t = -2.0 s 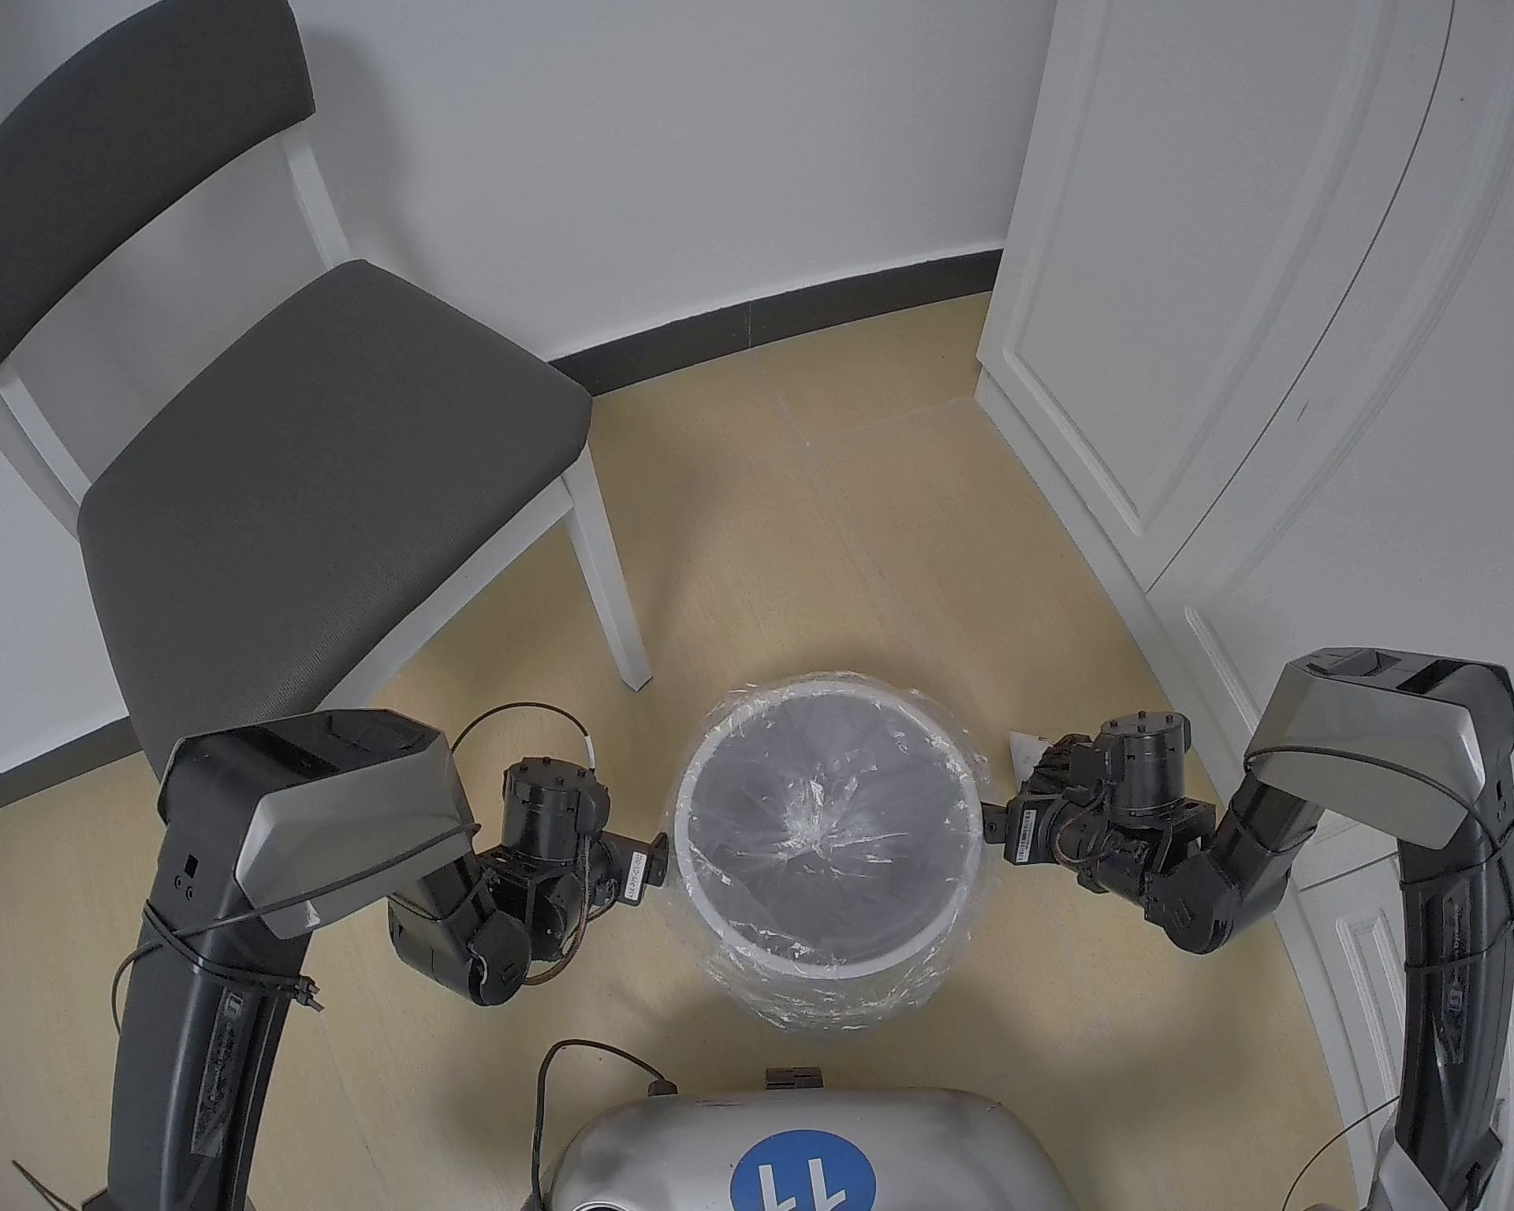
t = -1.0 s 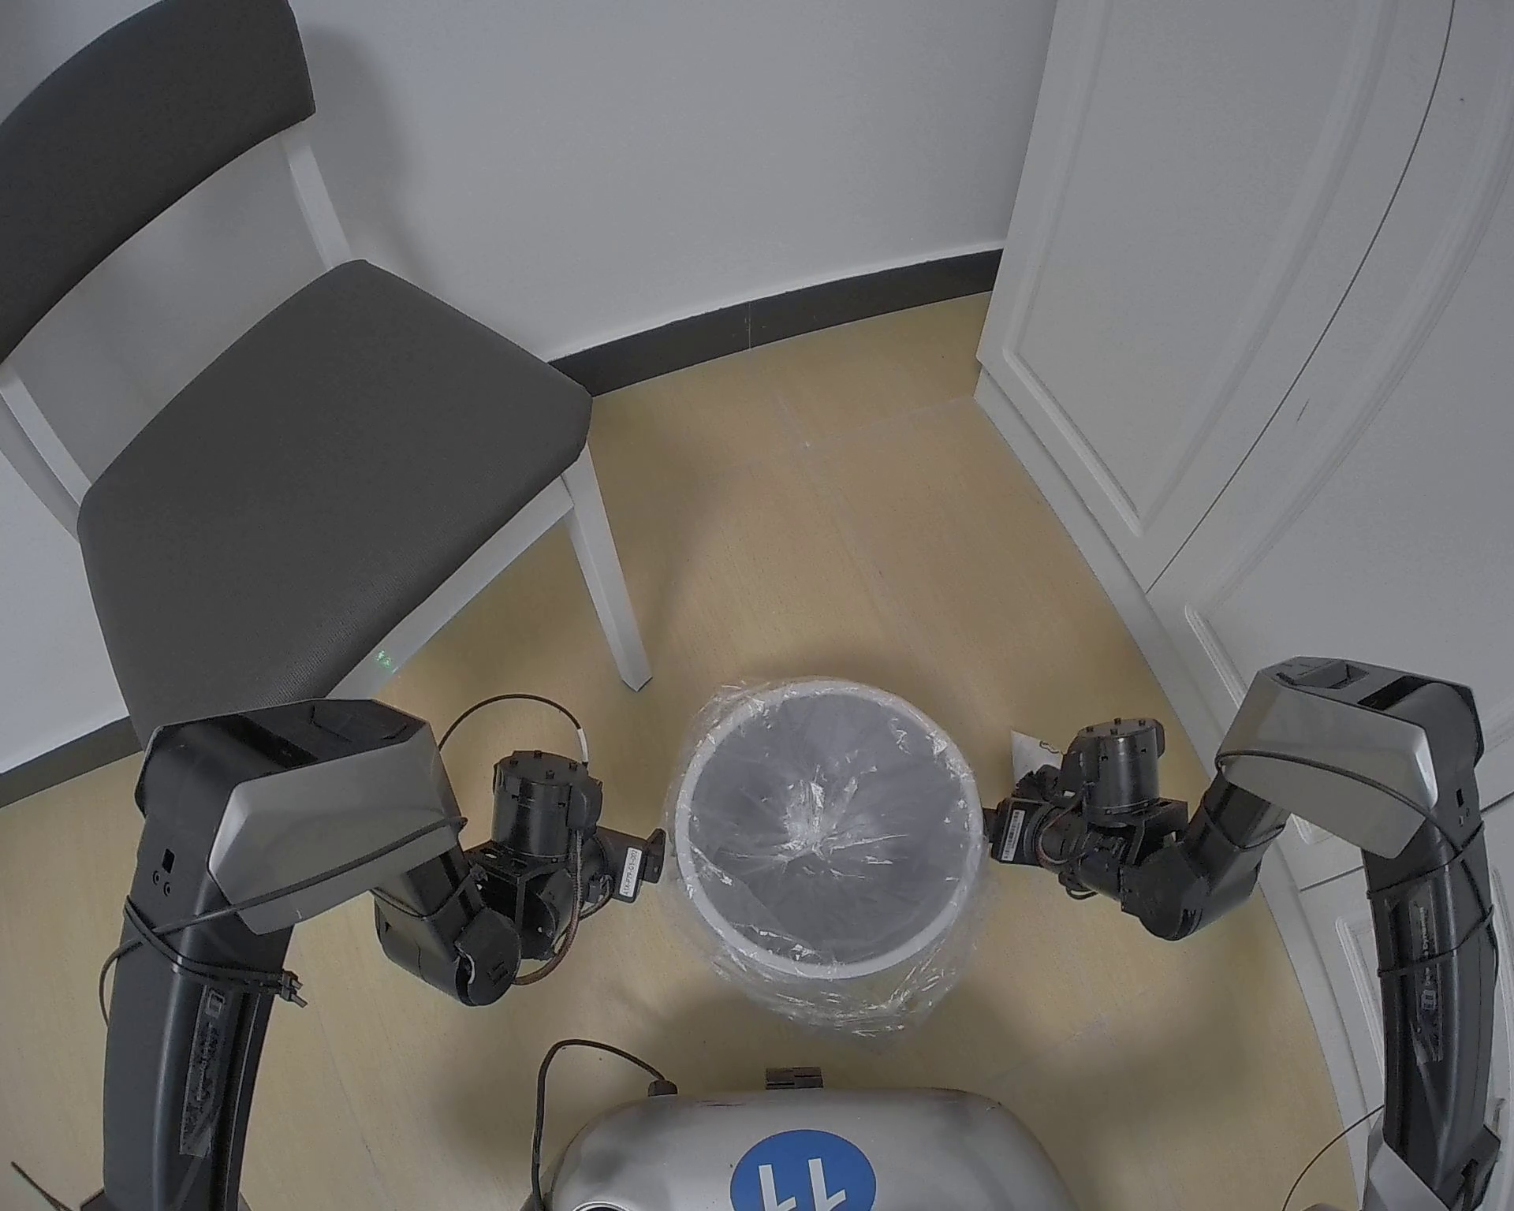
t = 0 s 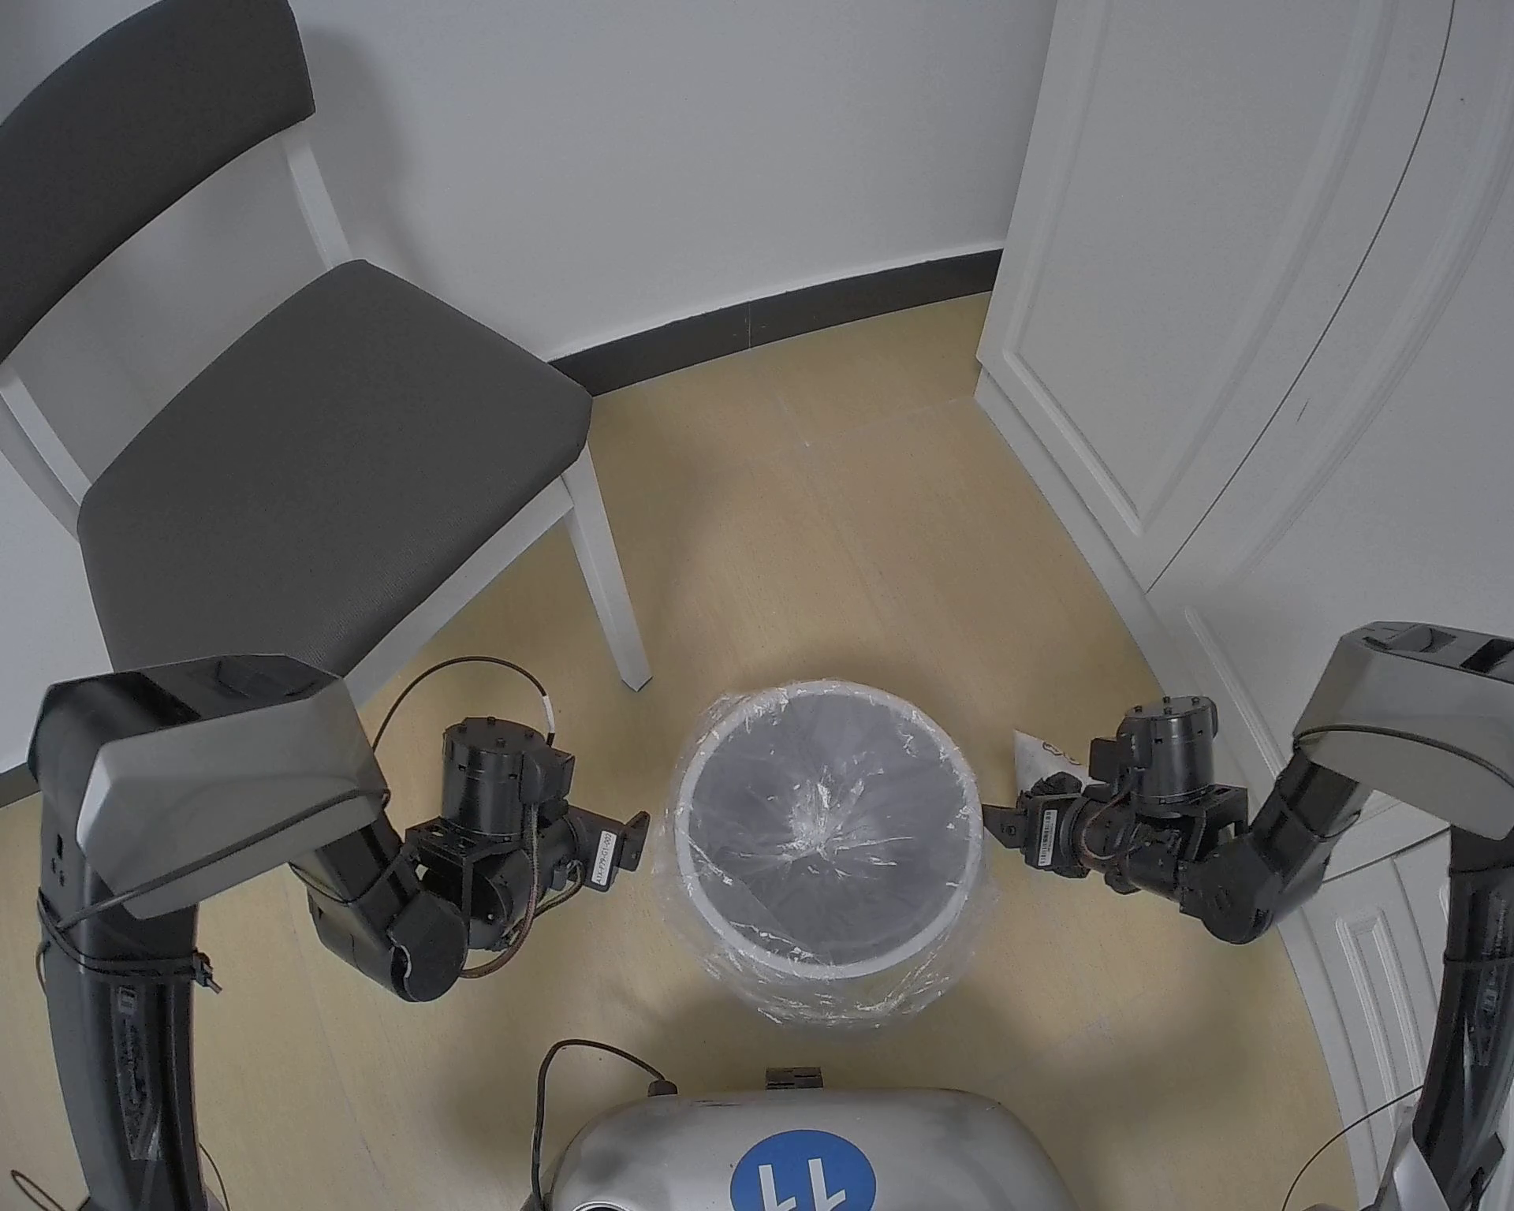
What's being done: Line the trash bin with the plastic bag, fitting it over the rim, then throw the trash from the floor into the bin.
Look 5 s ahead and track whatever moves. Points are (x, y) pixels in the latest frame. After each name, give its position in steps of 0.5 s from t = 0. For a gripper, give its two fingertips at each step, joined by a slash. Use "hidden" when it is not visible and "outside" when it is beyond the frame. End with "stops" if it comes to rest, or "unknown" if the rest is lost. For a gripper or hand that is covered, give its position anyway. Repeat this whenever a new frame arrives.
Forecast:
round gray trash bin: (826, 830) (826, 830) (826, 830) (826, 821) (826, 805) (824, 756) (823, 742) stops
clear plastic bag: (823, 851) (823, 851) (823, 851) (823, 842) (823, 826) (823, 783) (823, 772) (822, 768) (821, 762) stops
crumpled black and white plastic trash: (1048, 792) (1024, 809) (1001, 826) (990, 826) (989, 816) (983, 780) stops
robot's left gripper: (533, 785)/(640, 822) (490, 749)/(606, 797) (424, 703)/(554, 766) (413, 682)/(561, 772) (348, 680)/(502, 790) (329, 670)/(484, 779) (324, 667)/(478, 768) (315, 667)/(470, 757) (301, 661)/(455, 749) (300, 667)/(454, 761) (298, 668)/(453, 762)
robot's right gripper: (986, 813)/(1079, 805) (1053, 757)/(1149, 730) (1171, 682)/(1269, 650) (1244, 649)/(1343, 615) (1188, 736)/(1287, 695) (1095, 802)/(1190, 761) (978, 865)/(1063, 816) (933, 897)/(1009, 834) (949, 872)/(972, 853) (952, 870)/(956, 867) (930, 903)/(986, 858)

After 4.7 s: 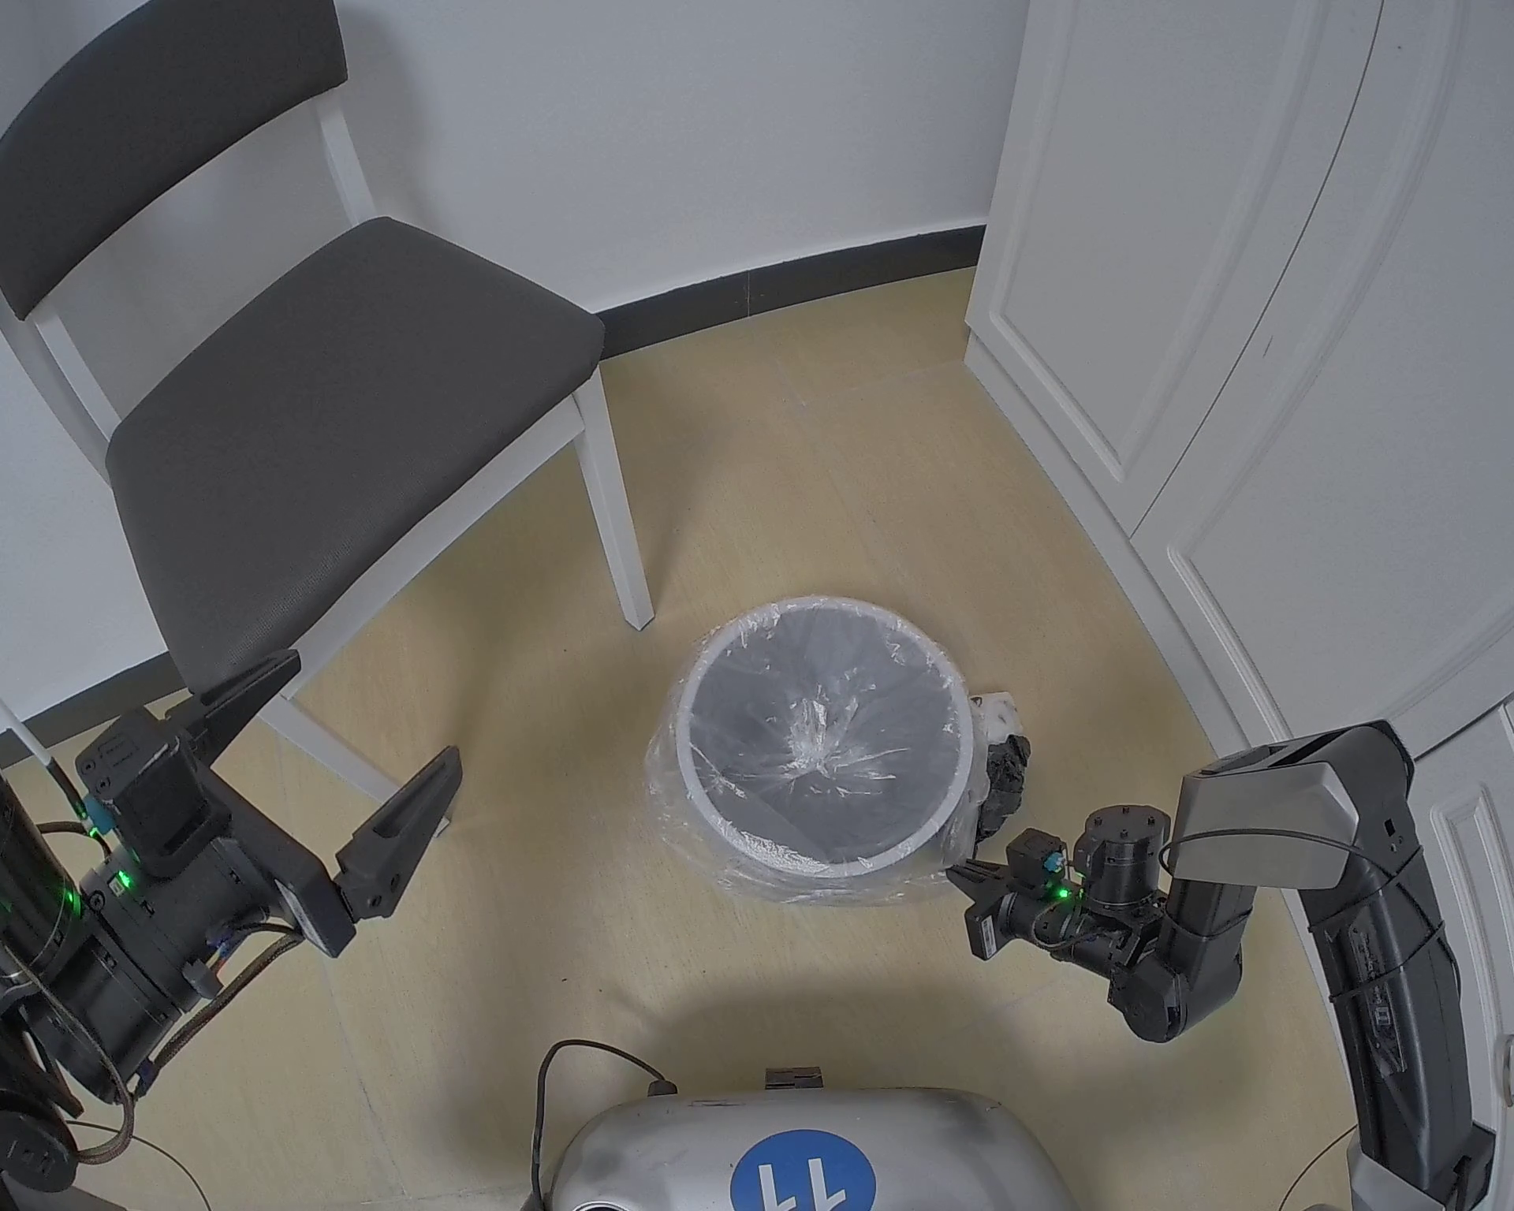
robot's left gripper: (300, 668)/(454, 761) (296, 666)/(450, 759) (272, 658)/(429, 745) (287, 675)/(446, 770) (351, 732)/(510, 845) (570, 755)/(704, 855) (644, 815)/(734, 907) (671, 802)/(746, 886) (689, 805)/(739, 865) (707, 828)/(711, 832) (711, 829)/(715, 832)
robot's right gripper: (951, 872)/(955, 869) (930, 911)/(1006, 844) (986, 885)/(1065, 792) (1030, 782)/(1123, 711) (1010, 680)/(1106, 684) (1096, 637)/(1191, 630) (1251, 582)/(1331, 579) (1308, 560)/(1383, 559) (1306, 565)/(1381, 563) (1288, 588)/(1363, 586) (1273, 613)/(1348, 605)

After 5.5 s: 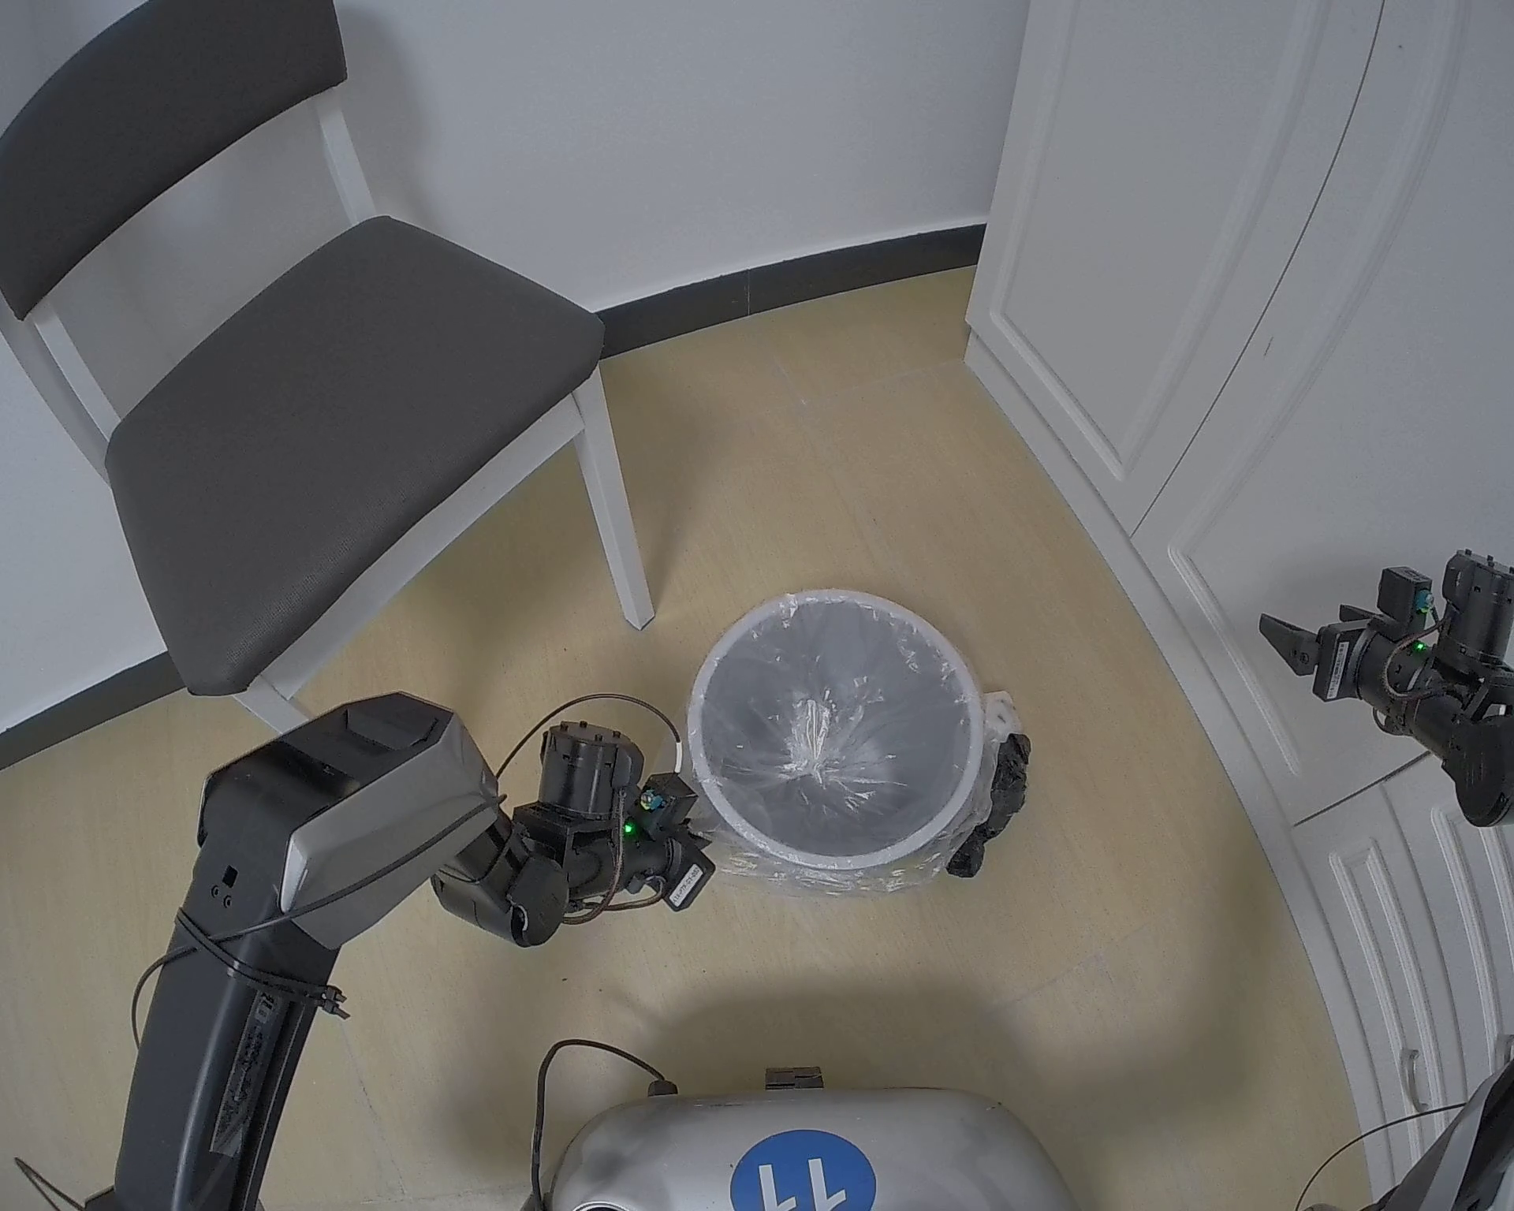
round gray trash bin: (835, 733) (835, 733) (835, 733) (835, 733) (835, 733) (835, 733) (835, 733) (834, 725) (831, 694) (830, 676) (830, 676)
clear plastic bag: (835, 743) (833, 743) (830, 743) (829, 744) (828, 745) (828, 745) (828, 745) (828, 738) (825, 708) (823, 691) (823, 691)
crumpled black and white plastic trash: (984, 771) (984, 771) (984, 771) (984, 771) (984, 771) (984, 771) (984, 771) (983, 765) (979, 740) (977, 726) (977, 726)
robot's left gripper: (708, 834)/(712, 837) (672, 799)/(741, 868) (652, 791)/(725, 860) (606, 786)/(682, 862) (539, 780)/(627, 863) (521, 763)/(635, 847) (420, 748)/(561, 811) (361, 672)/(506, 705) (362, 649)/(504, 681) (361, 623)/(502, 649) (360, 609)/(500, 631)
robot's right gripper: (1269, 623)/(1344, 614) (1265, 636)/(1341, 623) (1257, 648)/(1333, 630) (1252, 659)/(1330, 639) (1234, 691)/(1313, 660) (1186, 747)/(1267, 706) (1141, 797)/(1225, 748) (1112, 819)/(1198, 766) (1079, 813)/(1164, 780) (1036, 748)/(1115, 757) (1015, 705)/(1086, 731)

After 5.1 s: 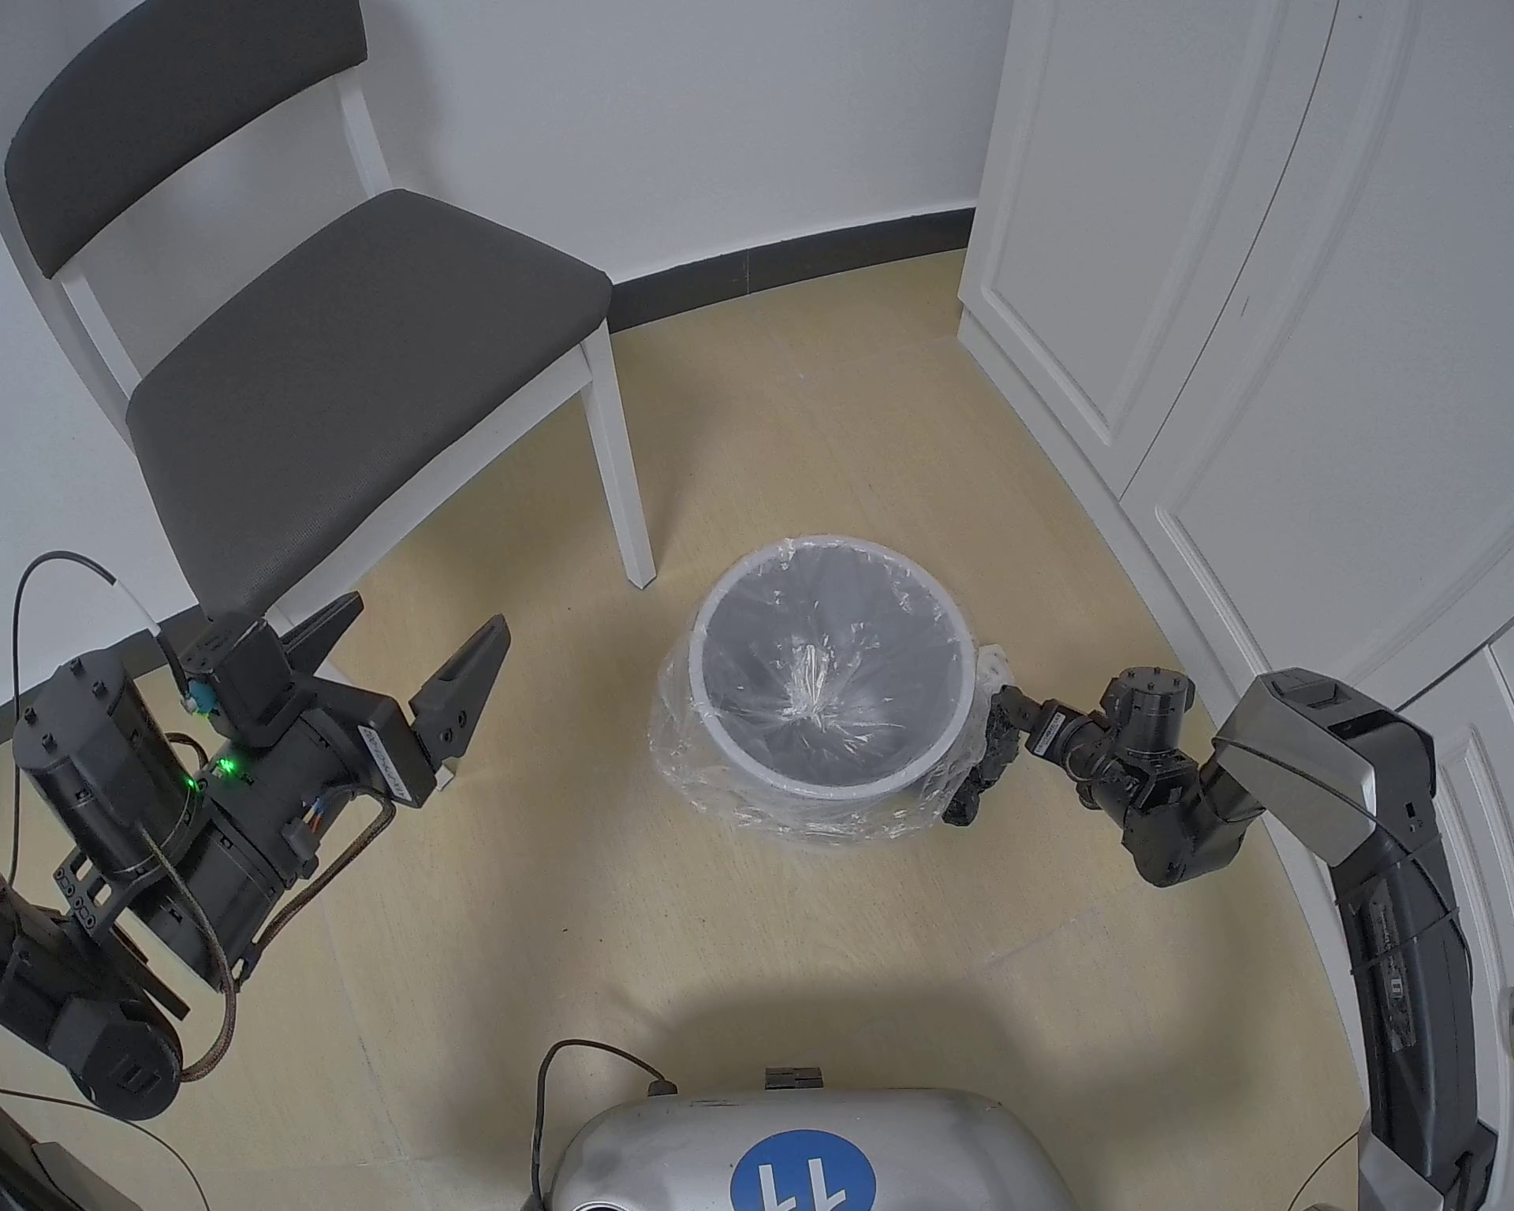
crumpled black and white plastic trash: (977, 726) (977, 726) (984, 730) (1001, 740) (1053, 773) (1074, 703) (1053, 629) (1022, 520) (911, 566) (845, 600) (848, 613)
robot's left gripper: (361, 610)/(500, 632) (360, 612)/(498, 634) (354, 606)/(491, 625) (349, 600)/(485, 617) (346, 599)/(483, 615) (341, 591)/(478, 607) (334, 581)/(471, 596) (329, 574)/(465, 588) stops
robot's right gripper: (1011, 695)/(1079, 725) (990, 701)/(1055, 734) (992, 705)/(1050, 735) (1038, 725)/(1042, 727) (1087, 754)/(1092, 754) (1111, 680)/(1116, 679) (1098, 607)/(1104, 605) (1074, 499)/(1081, 498) (925, 541)/(933, 541) (884, 598)/(891, 599) (889, 616)/(895, 616)

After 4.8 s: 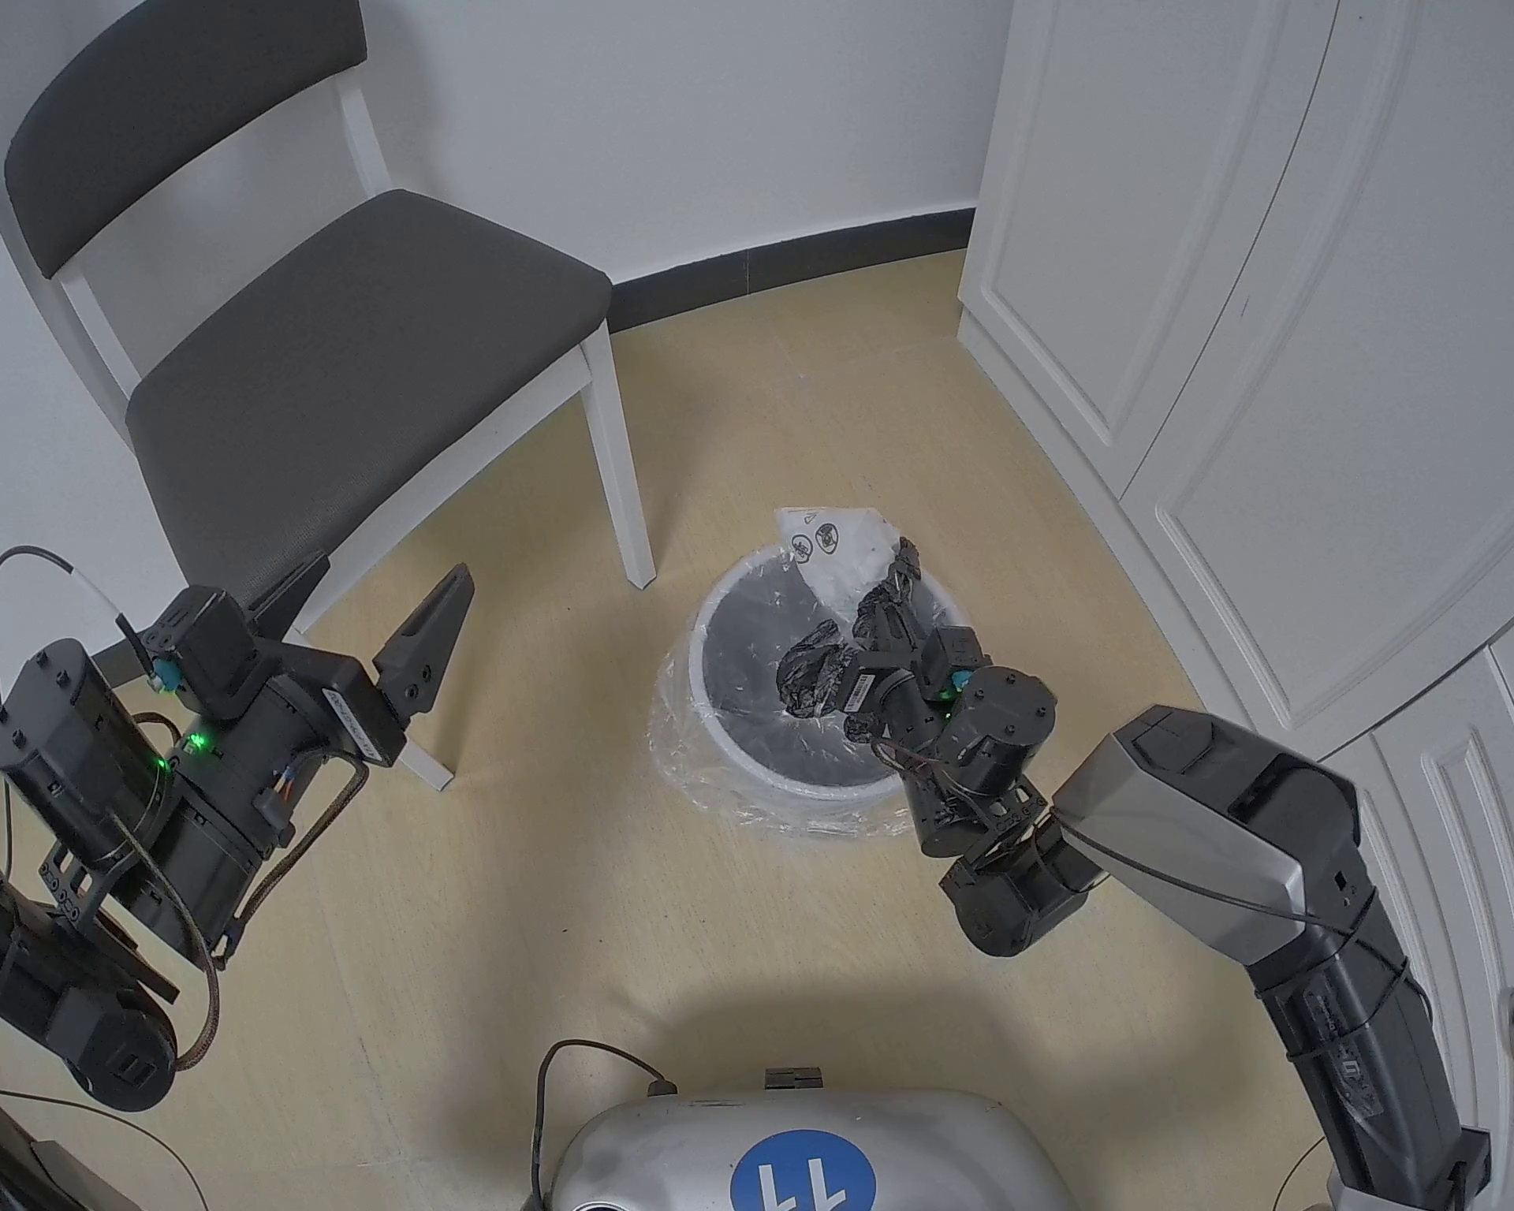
crumpled black and white plastic trash: (847, 610) (849, 617) (842, 676) stops
robot's left gripper: (327, 569)/(463, 582) (327, 569)/(463, 582) (327, 570)/(464, 583) (328, 572)/(464, 585) (332, 589)/(472, 615) (285, 610)/(428, 639) (184, 602)/(320, 615) (90, 563)/(220, 561) (6, 598)/(121, 599) outside outside
robot's right gripper: (888, 603)/(895, 603) (891, 615)/(898, 615) (833, 617)/(941, 621) (838, 600)/(952, 606) (928, 630)/(1050, 608) (1118, 621)/(1231, 588) (1240, 600)/(1350, 586) (1398, 513)/(1489, 537) outside outside outside

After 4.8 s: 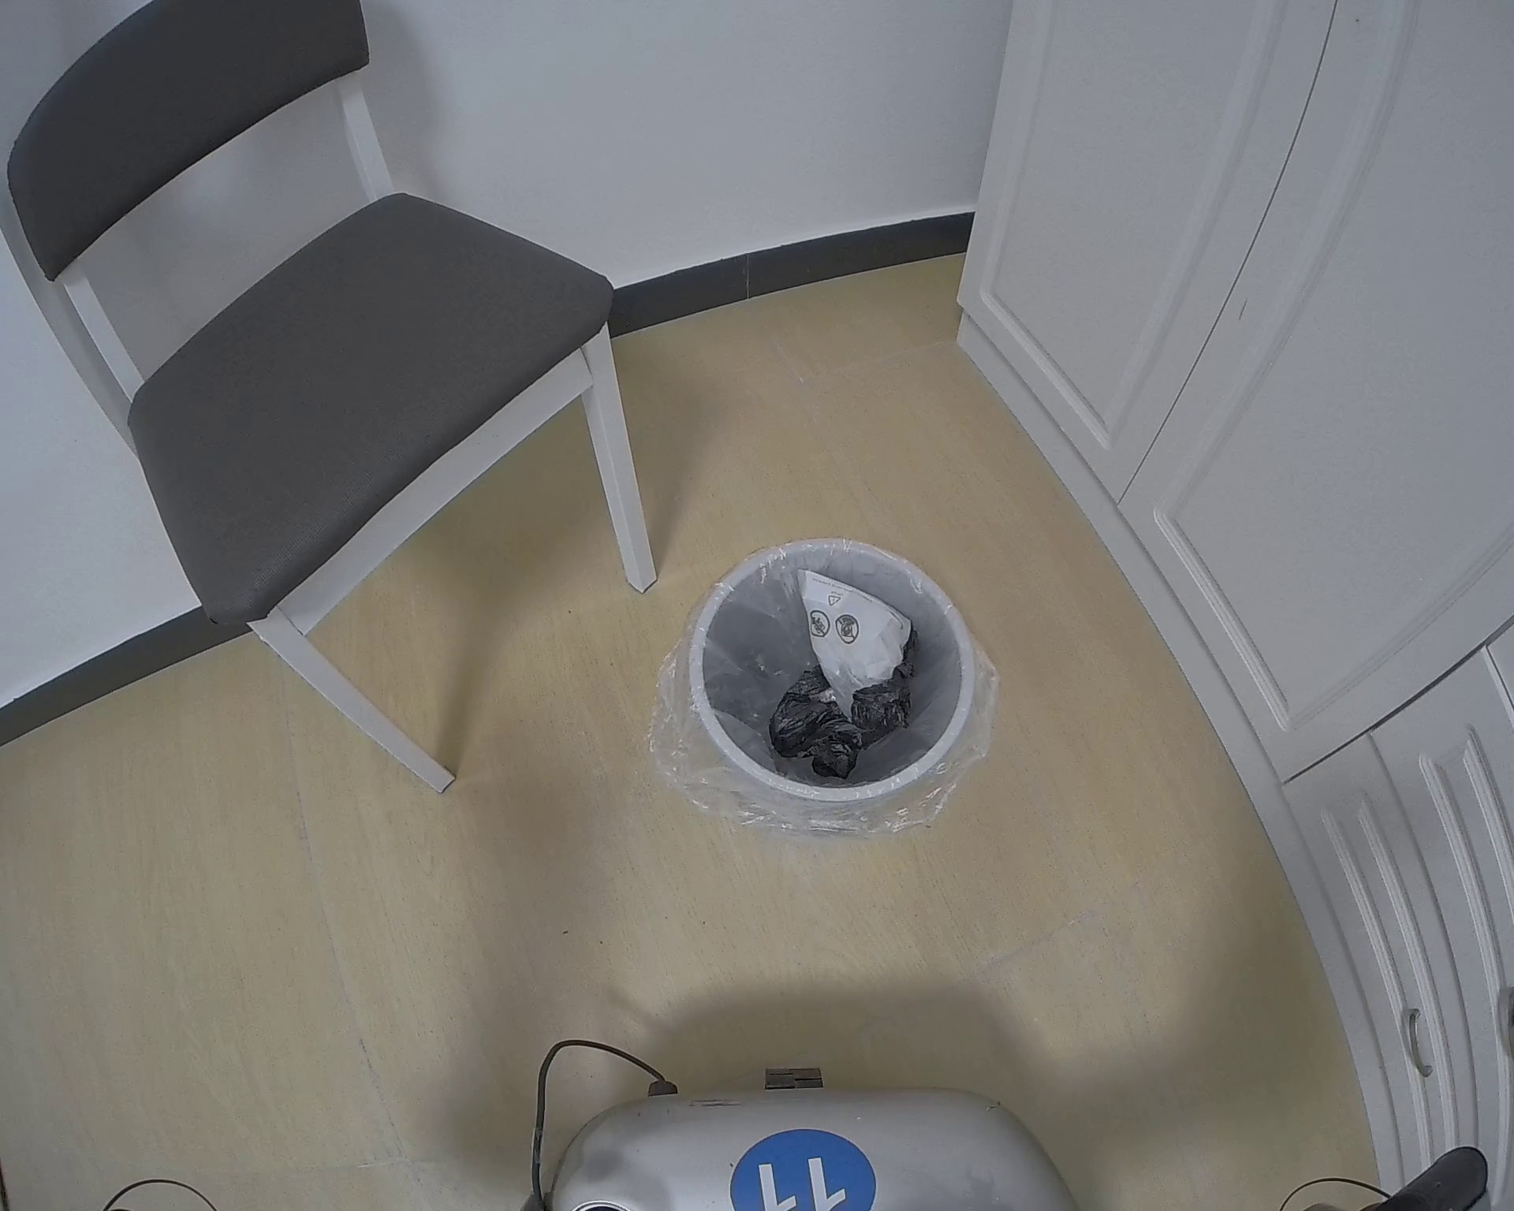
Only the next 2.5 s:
robot's left gripper: outside outside/(99, 1011) (41, 1001)/(143, 1043) (72, 1016)/(183, 1078) stops
robot's right gripper: outside outside (1449, 990)/outside (1432, 1007)/(1510, 956) (1464, 978)/outside (1414, 1027)/(1494, 971)

